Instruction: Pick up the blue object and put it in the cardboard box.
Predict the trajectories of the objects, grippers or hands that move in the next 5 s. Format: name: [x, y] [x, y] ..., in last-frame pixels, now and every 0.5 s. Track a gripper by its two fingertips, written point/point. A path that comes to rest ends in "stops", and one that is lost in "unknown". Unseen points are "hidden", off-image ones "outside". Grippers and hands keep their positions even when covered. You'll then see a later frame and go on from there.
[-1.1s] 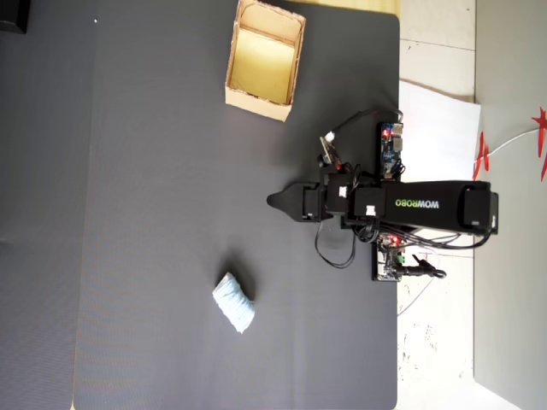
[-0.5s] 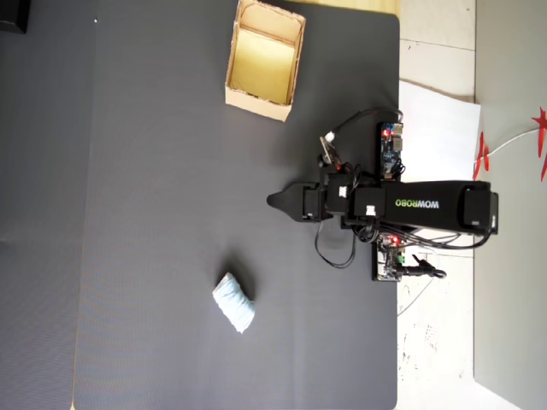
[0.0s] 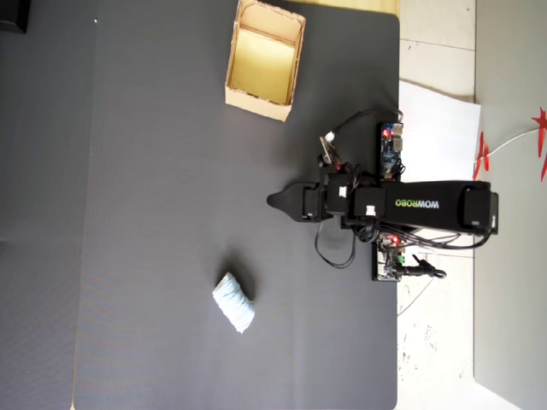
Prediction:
light blue yarn spool: [233, 302] [233, 302] [233, 302] [233, 302] [233, 302] [233, 302] [233, 302] [233, 302] [233, 301] [232, 300] [240, 243]
black robot gripper: [268, 201]/[271, 201] [268, 201]/[271, 201] [268, 201]/[271, 201] [268, 201]/[271, 201] [272, 238]/[281, 226] [281, 279]/[297, 247] [265, 311]/[282, 275] [241, 325]/[258, 293] [232, 322]/[247, 296] [229, 317]/[241, 296] [239, 261]/[246, 251]

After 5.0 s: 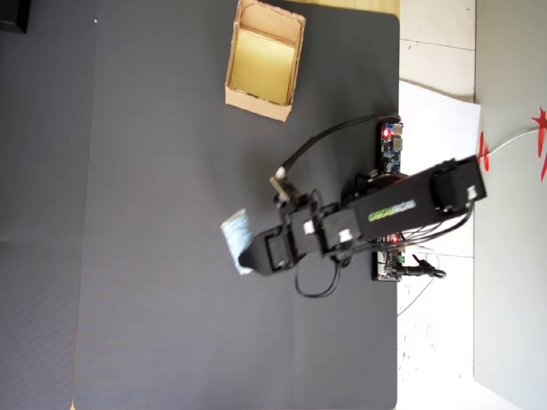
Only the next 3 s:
light blue yarn spool: [240, 243] [252, 167] [252, 108] [251, 49] stops
black robot gripper: [239, 261]/[246, 251] [244, 179]/[253, 179] [252, 106]/[255, 129] [259, 34]/[257, 78] [247, 104]/[256, 123] [260, 196]/[264, 196] [268, 202]/[271, 202]

